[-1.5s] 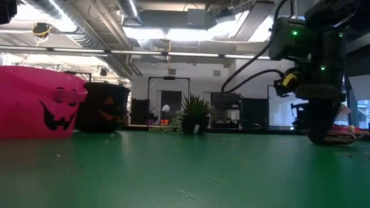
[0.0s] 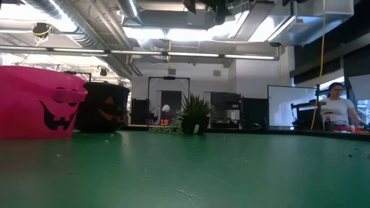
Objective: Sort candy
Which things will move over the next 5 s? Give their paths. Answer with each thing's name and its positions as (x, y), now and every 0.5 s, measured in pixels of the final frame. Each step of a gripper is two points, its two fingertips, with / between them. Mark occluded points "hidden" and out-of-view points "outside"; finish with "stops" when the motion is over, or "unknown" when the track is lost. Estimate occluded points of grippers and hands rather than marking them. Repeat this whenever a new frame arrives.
dark wrapped candy: (191, 4) (193, 5) (194, 6) (187, 9) (184, 11) (183, 9) (161, 22) (127, 48) (105, 65) hidden hidden
robot's left gripper: outside outside outside outside outside outside (151, 4)/outside (119, 48)/(122, 47) (108, 68)/(113, 66) (117, 34)/(119, 25) outside
robot's right gripper: outside outside outside outside outside outside outside outside outside outside/(210, 7) (369, 2)/(332, 33)

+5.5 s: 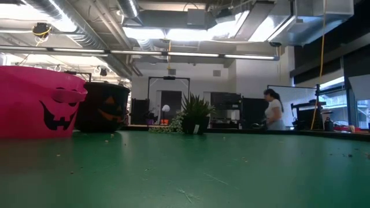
brown wrapped candy bar: hidden hidden hidden hidden (334, 97) (247, 41) (192, 5) (186, 2) hidden hidden hidden
robot's right gripper: outside outside outside outside (363, 118)/(352, 114) (235, 43)/(236, 46) (186, 13)/(188, 19) outside outside outside outside/(177, 3)

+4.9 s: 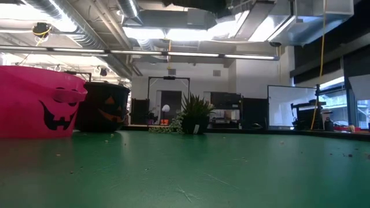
brown wrapped candy bar: hidden (116, 24) (103, 49) hidden hidden hidden hidden hidden hidden hidden hidden
brown wrapped candy bar: hidden hidden hidden hidden hidden hidden hidden hidden (323, 43) (229, 6) hidden
robot's left gripper: outside (117, 22)/(119, 23) (106, 50)/(109, 51) (119, 34)/(121, 28) outside outside outside outside outside outside outside
robot's right gripper: outside/(173, 1) outside/(185, 3) outside/(189, 13) outside/(228, 19) outside outside outside outside (321, 50)/(324, 58) outside outside

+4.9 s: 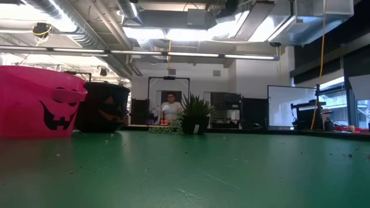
brown wrapped candy bar: hidden (214, 7) (207, 8) (206, 8) hidden hidden hidden hidden hidden hidden hidden
robot's left gripper: outside outside outside outside outside (106, 49)/(107, 50) (97, 60)/(102, 62) outside outside outside outside
robot's right gripper: outside outside outside outside outside outside outside (292, 21)/(282, 66) outside outside outside

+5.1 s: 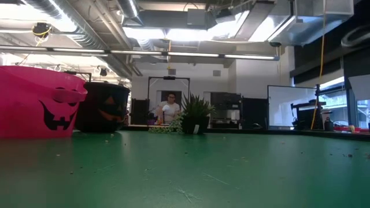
red wrapped candy: hidden hidden (343, 71) (223, 2) (213, 4) (204, 7) (195, 10) hidden hidden hidden hidden
robot's right gripper: outside outside (349, 80)/(349, 86) outside outside outside outside outside outside outside (345, 31)/(318, 59)

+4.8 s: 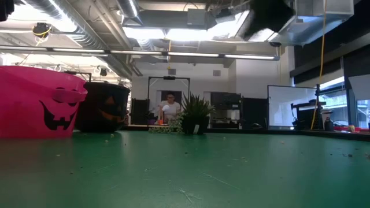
brown candy packet: hidden hidden hidden hidden hidden hidden hidden (177, 11) (171, 14) (165, 18) (165, 18)
robot's left gripper: outside outside outside outside outside outside outside (145, 9)/outside (161, 18)/outside (170, 34)/(171, 16) (171, 26)/(171, 23)
robot's right gripper: (249, 7)/(241, 37) outside outside outside outside outside (269, 9)/(269, 9) (183, 6)/(183, 6) (175, 2)/(175, 2) outside outside

